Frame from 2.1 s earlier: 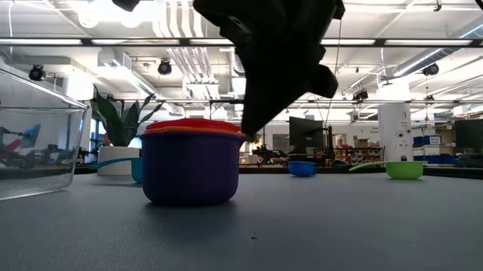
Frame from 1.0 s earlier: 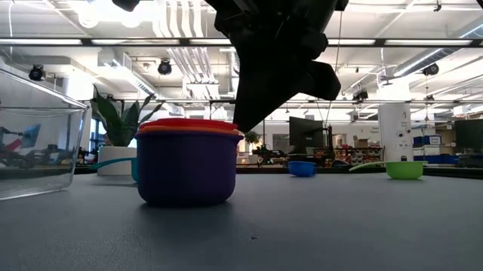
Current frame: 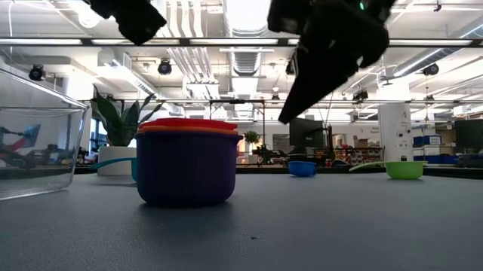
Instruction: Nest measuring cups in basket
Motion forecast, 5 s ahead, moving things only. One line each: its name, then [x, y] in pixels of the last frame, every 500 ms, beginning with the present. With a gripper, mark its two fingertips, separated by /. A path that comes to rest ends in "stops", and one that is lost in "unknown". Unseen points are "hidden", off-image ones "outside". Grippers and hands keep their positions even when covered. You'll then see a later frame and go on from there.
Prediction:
robot's left gripper: [164, 26]/[164, 26] [173, 92]/[173, 92] [174, 141]/[174, 141] [182, 139]/[182, 139] [178, 140]/[178, 140] [181, 143]/[181, 143] [194, 141]/[194, 141] [191, 139]/[191, 139] [190, 67]/[190, 67] outside outside
robot's right gripper: [281, 123]/[281, 123] [259, 132]/[259, 132] [257, 154]/[257, 154] [242, 157]/[242, 156] [233, 148]/[233, 148] [235, 151]/[235, 151] [237, 153]/[237, 153] [241, 156]/[241, 156] [267, 115]/[267, 115] [280, 56]/[280, 56] [267, 59]/[267, 59]

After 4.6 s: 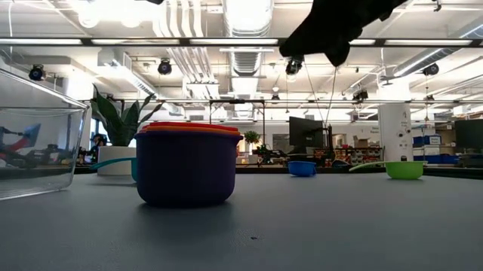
teal measuring cup: [142, 169] [142, 169] [142, 169] [142, 169] [142, 169] [142, 169] [142, 169] [142, 169] [136, 170] [148, 160] [177, 124]
robot's right gripper: [280, 51]/[280, 51] [263, 62]/[263, 62] [222, 70]/[222, 70] [173, 98]/[173, 98] [153, 137]/[153, 137] [142, 143]/[145, 143] [151, 155]/[157, 153] [157, 161]/[161, 159] [159, 160]/[159, 160] [167, 145]/[167, 145] [188, 119]/[188, 119]

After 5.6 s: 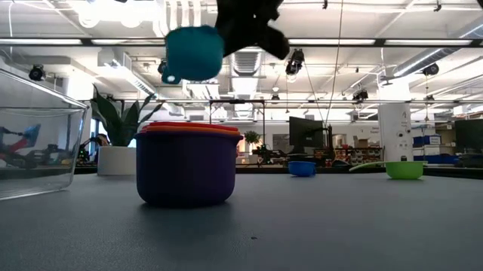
teal measuring cup: [194, 54] [193, 31] [191, 35] [175, 66] [186, 98] [191, 108] [192, 143] stops
robot's right gripper: [210, 63]/[210, 63] [220, 43]/[221, 43] [224, 50]/[225, 50] [221, 76]/[222, 76] [230, 96]/[230, 96] [232, 101]/[232, 102] [223, 99]/[238, 104] [232, 40]/[235, 42] [266, 27]/[266, 27] [296, 60]/[296, 60] [320, 98]/[320, 98]

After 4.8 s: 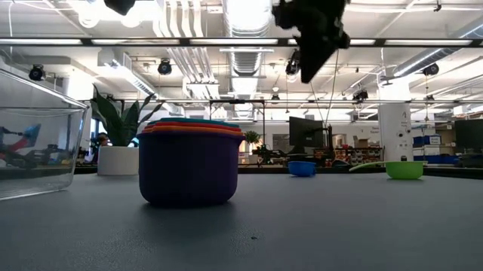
green measuring cup: [399, 169] [399, 169] [399, 169] [399, 169] [397, 168] [395, 168] [372, 153] [325, 120] [264, 92] [227, 81] [214, 80]
robot's right gripper: [305, 84]/[305, 84] [358, 120]/[358, 120] [398, 141]/[399, 141] [393, 151]/[396, 148] [396, 166]/[397, 161] [401, 171]/[401, 170] [382, 160]/[382, 160] [319, 120]/[319, 120] [250, 74]/[250, 74] [212, 73]/[212, 74] [203, 85]/[204, 86]

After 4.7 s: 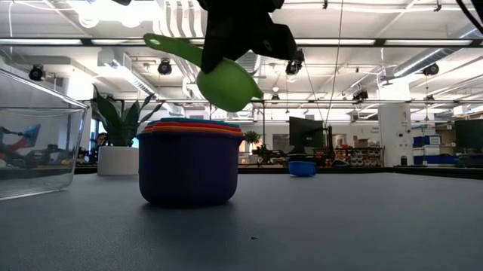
green measuring cup: [219, 79] [210, 80] [201, 81] [196, 83] [194, 86] [192, 87] [182, 117] [180, 134] stops
robot's left gripper: outside outside outside outside outside outside outside outside outside [183, 20]/[183, 20] [134, 85]/[134, 85]
robot's right gripper: [209, 74]/[210, 75] [202, 86]/[203, 86] [192, 77]/[192, 77] [186, 83]/[187, 84] [187, 87]/[188, 87] [183, 85]/[184, 86] [175, 79]/[184, 87] [211, 49]/[220, 61] [259, 63]/[259, 66] [276, 29]/[275, 31] [279, 20]/[278, 21]

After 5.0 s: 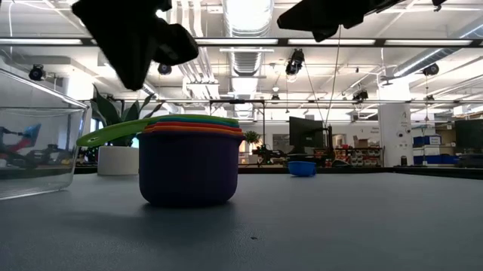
green measuring cup: [180, 136] [183, 137] [186, 137] [189, 137] stops
robot's left gripper: [134, 85]/[134, 85] [110, 116]/[110, 116] [123, 136]/[123, 136] [162, 125]/[162, 125] [173, 101]/[173, 101] [150, 135]/[150, 135] [184, 118]/[184, 118] [171, 133]/[171, 133] [193, 127]/[193, 127] [193, 121]/[193, 121] [205, 61]/[205, 61]
robot's right gripper: [279, 20]/[278, 21] [280, 19]/[279, 20] [278, 13]/[277, 15] [278, 14]/[277, 15] [279, 16]/[278, 17] [279, 16]/[278, 17] [278, 15]/[278, 17] [279, 16]/[278, 17] [279, 16]/[278, 17] [279, 16]/[278, 17] [284, 46]/[284, 47]

